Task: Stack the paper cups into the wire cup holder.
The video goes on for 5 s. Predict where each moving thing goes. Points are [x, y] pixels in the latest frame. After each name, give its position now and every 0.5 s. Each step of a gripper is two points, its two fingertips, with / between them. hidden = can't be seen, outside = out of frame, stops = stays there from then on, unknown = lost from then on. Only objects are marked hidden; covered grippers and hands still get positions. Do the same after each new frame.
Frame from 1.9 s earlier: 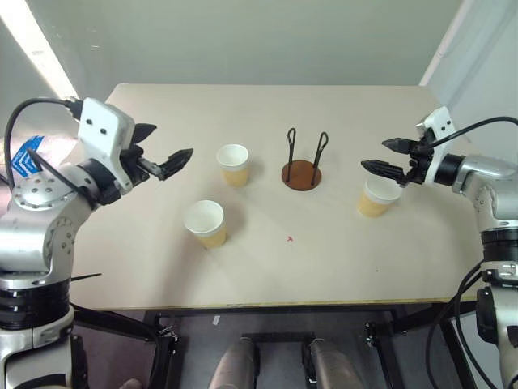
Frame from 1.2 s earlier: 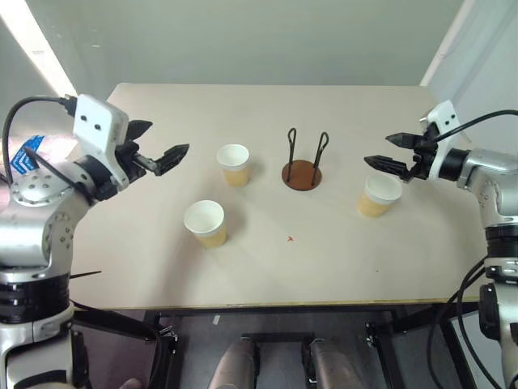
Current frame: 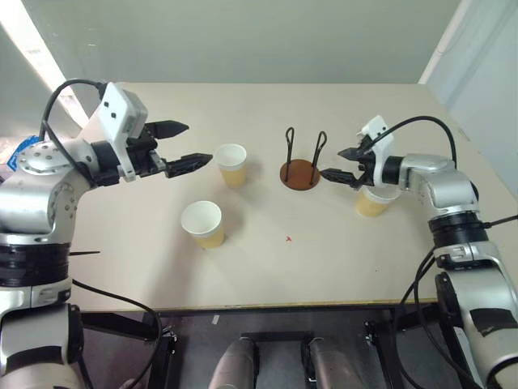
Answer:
wire cup holder with wooden base: [303, 164] [303, 164] [298, 164] [295, 192] [286, 222] [285, 227] stops
yellow and white paper cup: [206, 224] [206, 224] [206, 224] [206, 224] [206, 224] [206, 224] [206, 224] [207, 224] [208, 225] [221, 210] [240, 177]
left gripper: [189, 127]/[213, 156] [185, 130]/[210, 159] [193, 135]/[215, 163] [209, 171]/[218, 206] [222, 191]/[224, 232] [225, 192]/[228, 234] [214, 203]/[217, 247] [211, 217]/[213, 254] [220, 231]/[221, 256] [230, 220]/[232, 233] [240, 182]/[247, 194]
right gripper: [337, 153]/[320, 172] [323, 148]/[305, 167] [311, 150]/[303, 158] [307, 177]/[305, 182] [297, 207]/[295, 212] [308, 209]/[301, 231] [334, 202]/[324, 230] [343, 188]/[333, 219] [338, 179]/[329, 213] [343, 176]/[335, 212] [351, 178]/[345, 216]

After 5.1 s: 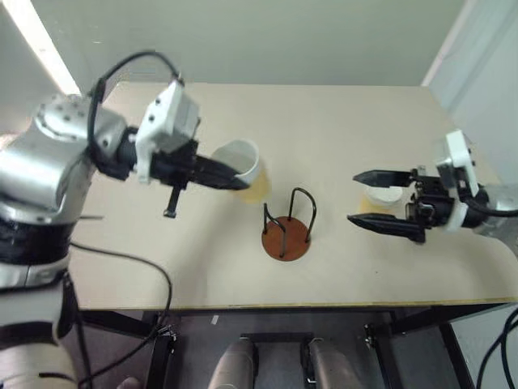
yellow and white paper cup: [244, 171] [275, 182] [293, 190] [298, 214] [287, 220] [287, 220] [287, 220] [284, 220] stops
yellow and white paper cup: [379, 195] [380, 197] [381, 197] [384, 197] [384, 197] [384, 197] [381, 194] [372, 181] [332, 185] [299, 194] [287, 206]
left gripper: [242, 174]/[250, 186] [274, 181]/[280, 195] [293, 191]/[295, 204] [300, 205]/[292, 225] [282, 161]/[275, 203] [230, 153]/[240, 189] [227, 157]/[237, 194] [222, 159]/[230, 196] [231, 169]/[234, 207] [239, 176]/[238, 216] [241, 174]/[241, 214]
right gripper: [352, 178]/[346, 216] [365, 182]/[355, 222] [373, 183]/[360, 223] [378, 176]/[361, 214] [385, 173]/[366, 208] [384, 184]/[374, 216] [387, 196]/[379, 213] [384, 185]/[370, 198] [343, 192]/[334, 205] [308, 203]/[303, 216] [293, 200]/[297, 222]

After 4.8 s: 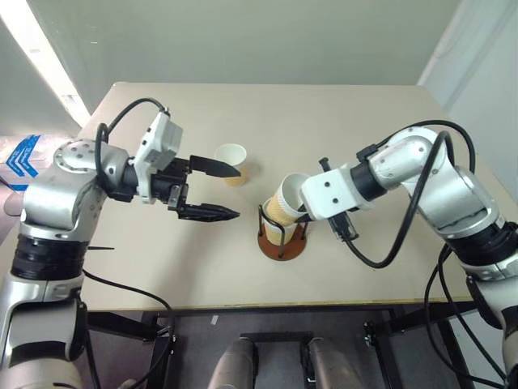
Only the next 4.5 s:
yellow and white paper cup: [290, 199] [282, 215] [282, 215] [285, 215] [287, 215] [292, 216] stops
yellow and white paper cup: [233, 165] [233, 165] [233, 165] [232, 167] [231, 169] [238, 171] [280, 173] [293, 178] [293, 196] [293, 211]
left gripper: [241, 174]/[240, 215] [241, 173]/[242, 213] [232, 135]/[241, 173] [233, 150]/[240, 177] [235, 164]/[239, 182] [240, 178]/[244, 188] [268, 171]/[281, 197] [285, 176]/[294, 200] [286, 193]/[291, 218] [330, 139]/[311, 184]
right gripper: [299, 208]/[295, 221] [286, 189]/[299, 224] [345, 83]/[328, 118] [353, 84]/[335, 119] [362, 86]/[343, 121] [372, 101]/[355, 139] [380, 168]/[376, 211] [384, 169]/[378, 213] [386, 169]/[378, 211] [387, 168]/[378, 208]

